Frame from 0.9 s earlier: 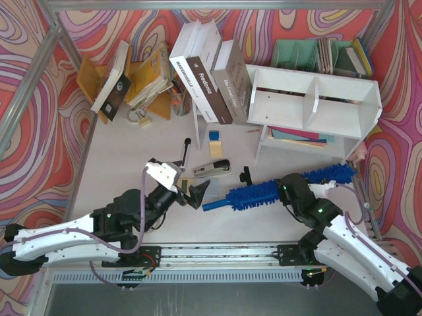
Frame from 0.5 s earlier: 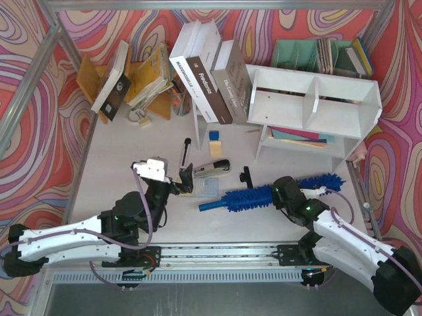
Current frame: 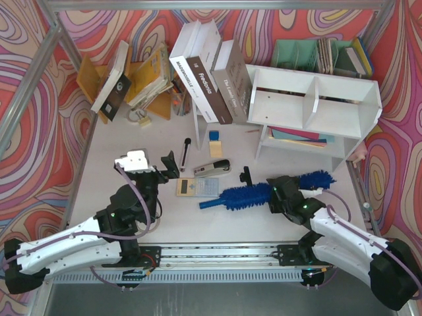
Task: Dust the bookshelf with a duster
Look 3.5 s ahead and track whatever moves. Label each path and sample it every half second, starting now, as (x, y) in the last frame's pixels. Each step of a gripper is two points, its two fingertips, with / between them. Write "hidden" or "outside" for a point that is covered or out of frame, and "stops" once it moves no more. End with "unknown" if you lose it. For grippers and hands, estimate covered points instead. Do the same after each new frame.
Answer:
robot's left gripper: (143, 154)/(171, 151) (134, 150)/(160, 142) (128, 155)/(152, 148) (118, 165)/(140, 158) (117, 165)/(139, 159) (118, 161)/(140, 156) stops
robot's right gripper: (267, 181)/(268, 197) (274, 169)/(280, 189) (272, 152)/(294, 160) (277, 159)/(299, 163) (275, 161)/(297, 163) (271, 155)/(293, 153) stops

